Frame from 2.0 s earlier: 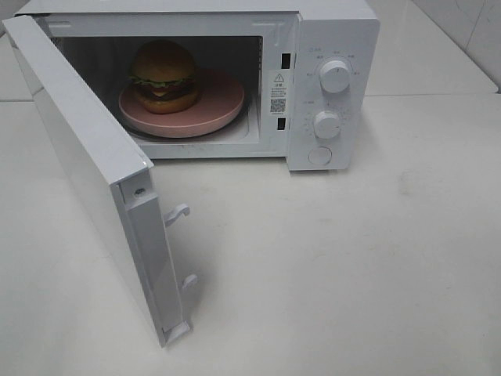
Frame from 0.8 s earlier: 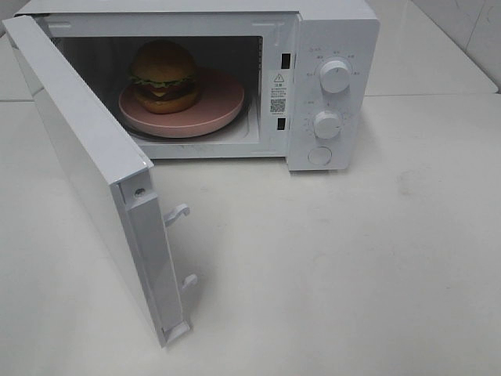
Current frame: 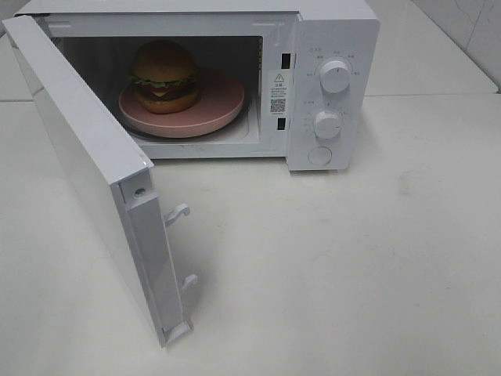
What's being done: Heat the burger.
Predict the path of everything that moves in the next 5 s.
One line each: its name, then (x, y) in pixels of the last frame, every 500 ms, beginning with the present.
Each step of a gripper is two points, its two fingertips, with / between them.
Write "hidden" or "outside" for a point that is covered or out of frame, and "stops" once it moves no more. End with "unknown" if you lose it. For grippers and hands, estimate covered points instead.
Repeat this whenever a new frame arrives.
white microwave door: (95, 163) (95, 163) (95, 163) (95, 163) (95, 163) (95, 163) (95, 163) (95, 163) (95, 163) (95, 163) (116, 153)

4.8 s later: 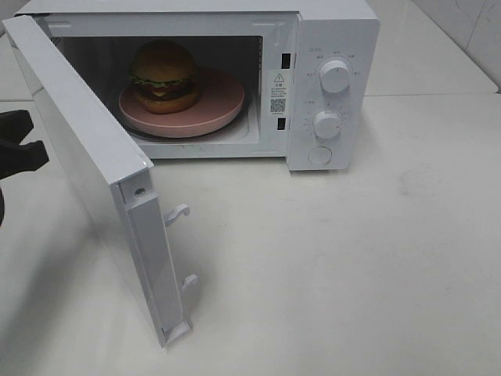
white microwave door: (95, 163) (146, 138) (165, 99) (165, 99) (165, 97) stops
left gripper: (45, 154)/(30, 120) (111, 139)/(89, 110) (171, 100)/(138, 77) (220, 92)/(186, 70) (223, 117)/(198, 92) (227, 142)/(210, 114) (209, 184)/(199, 148) (71, 187)/(57, 135) outside outside outside

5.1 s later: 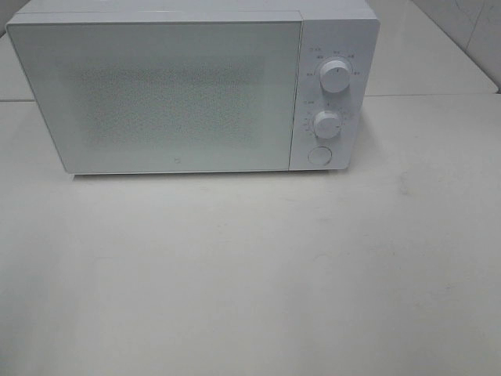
right gripper: outside outside outside outside outside outside outside outside (445, 107)/(479, 102) (435, 127)/(472, 128) (392, 137)/(435, 139)

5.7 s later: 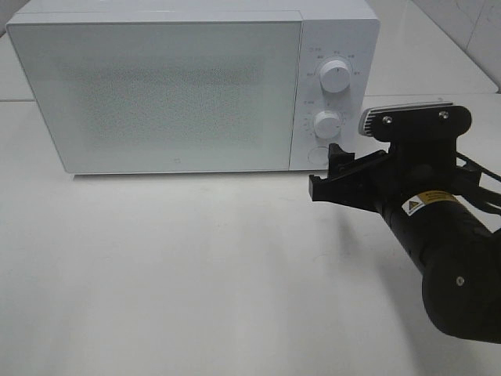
right gripper: (333, 150)/(384, 155) (320, 157)/(368, 160) (309, 143)/(355, 145) (303, 126)/(350, 127) (304, 122)/(349, 123) (298, 125)/(345, 126) (294, 125)/(342, 126) (294, 120)/(341, 122) (299, 120)/(341, 121) (303, 120)/(341, 122) (308, 119)/(341, 123)

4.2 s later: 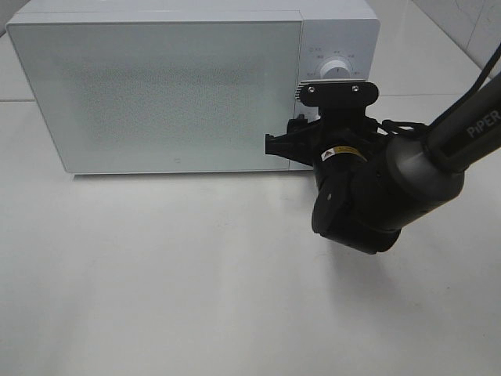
right gripper: (301, 120)/(341, 121) (305, 120)/(341, 123) (310, 119)/(341, 124) (315, 116)/(340, 128) (320, 112)/(335, 134) (325, 111)/(329, 137) (330, 110)/(323, 138) (331, 110)/(322, 138) (329, 110)/(317, 143) (312, 122)/(315, 160) (288, 139)/(312, 172)

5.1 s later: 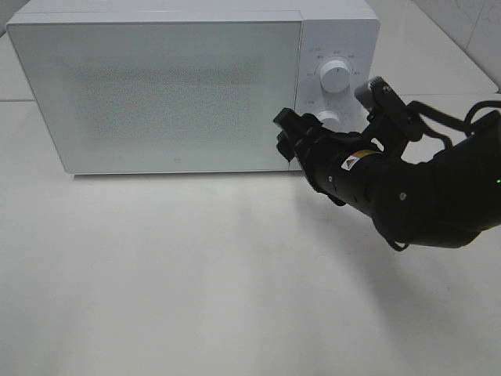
right gripper: (281, 143)/(310, 168) (283, 189)/(298, 161) (307, 233)/(325, 196) (369, 255)/(392, 210) (482, 232)/(499, 211) outside outside outside outside outside outside

